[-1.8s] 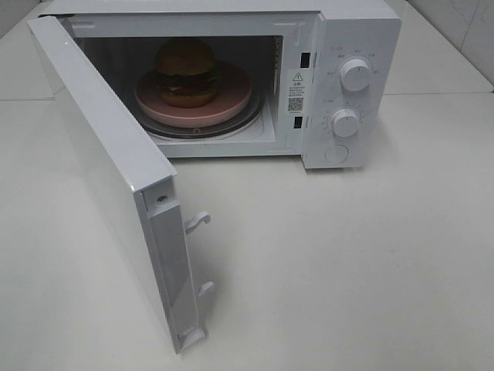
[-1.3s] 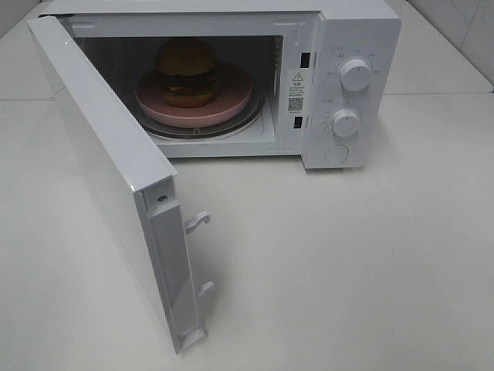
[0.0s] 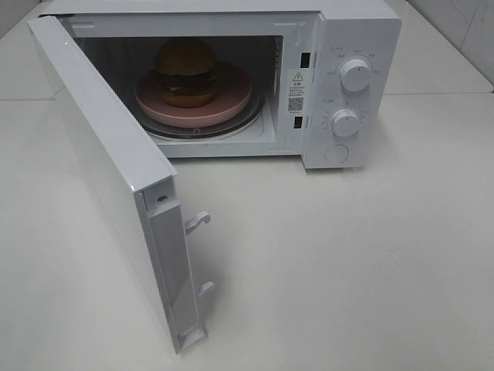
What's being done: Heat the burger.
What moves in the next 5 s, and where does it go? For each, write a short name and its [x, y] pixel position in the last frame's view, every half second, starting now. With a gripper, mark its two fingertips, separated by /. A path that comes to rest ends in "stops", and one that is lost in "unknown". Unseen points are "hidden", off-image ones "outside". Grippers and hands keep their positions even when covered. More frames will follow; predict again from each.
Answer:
white microwave door: [120, 175] [120, 175] [120, 175] [120, 175] [120, 175] [120, 175] [120, 175] [120, 175] [146, 143] [174, 109] [185, 96]
left gripper: outside outside outside outside outside outside outside [24, 94]/[33, 120] [85, 87]/[92, 105] [144, 80]/[150, 92] [198, 78]/[203, 86]

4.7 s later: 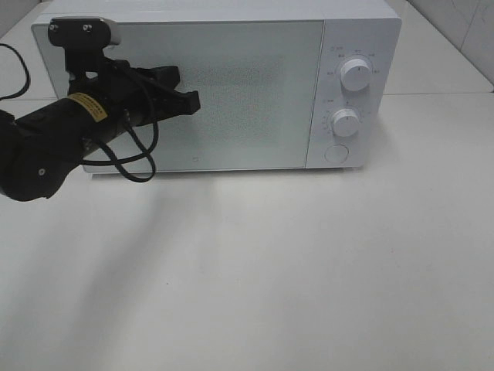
left gripper: [168, 77]/[173, 87] [218, 78]/[224, 85] [269, 79]/[275, 84] [302, 82]/[306, 89] [323, 88]/[325, 97] [293, 107]/[291, 117] [234, 121]/[230, 131] [191, 175]/[189, 182] [16, 213]/[13, 220] outside outside

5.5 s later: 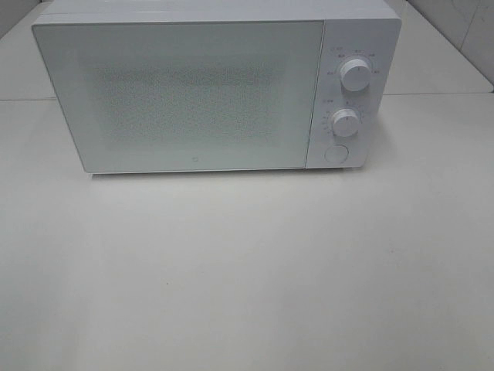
right gripper: outside outside outside outside outside outside outside outside outside [410, 81]/[475, 87] [387, 94]/[451, 99]

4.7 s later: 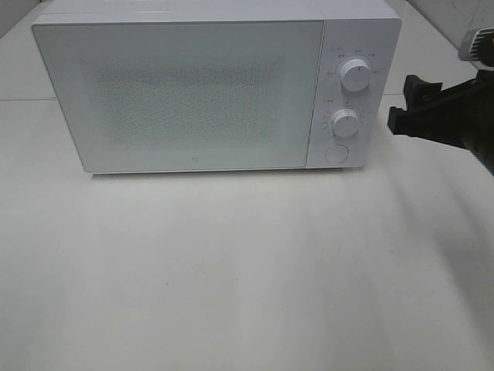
right gripper: [410, 81]/[475, 87] [371, 103]/[435, 107] [333, 125]/[396, 127] [321, 121]/[383, 122] [314, 115]/[374, 117] [314, 118]/[374, 119] [316, 119]/[374, 120] [329, 117]/[363, 120] [334, 115]/[358, 124] [339, 112]/[352, 132] [348, 111]/[344, 136]

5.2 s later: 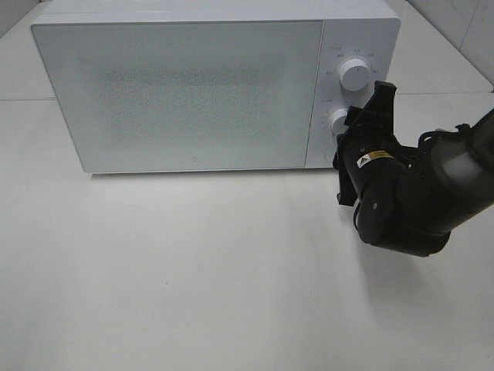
right gripper: [351, 111]/[342, 136] [351, 111]/[342, 136] [349, 108]/[340, 139] [343, 98]/[340, 148] [344, 83]/[355, 145] [337, 71]/[349, 94] [358, 103]/[363, 116] [398, 133]/[402, 142] [393, 133]/[396, 142] [362, 121]/[365, 131] [364, 132]/[367, 143]

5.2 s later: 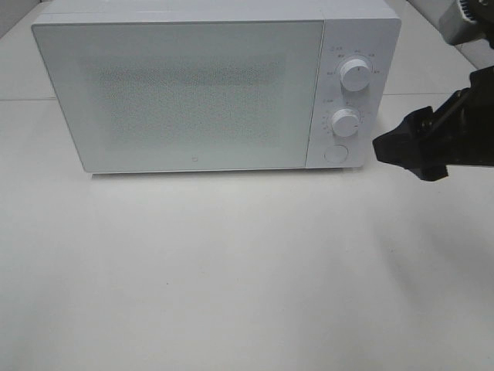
right gripper: [374, 143]/[377, 154] [450, 148]/[454, 162] outside outside outside outside outside outside outside [463, 134]/[465, 141] [408, 155]/[410, 162]

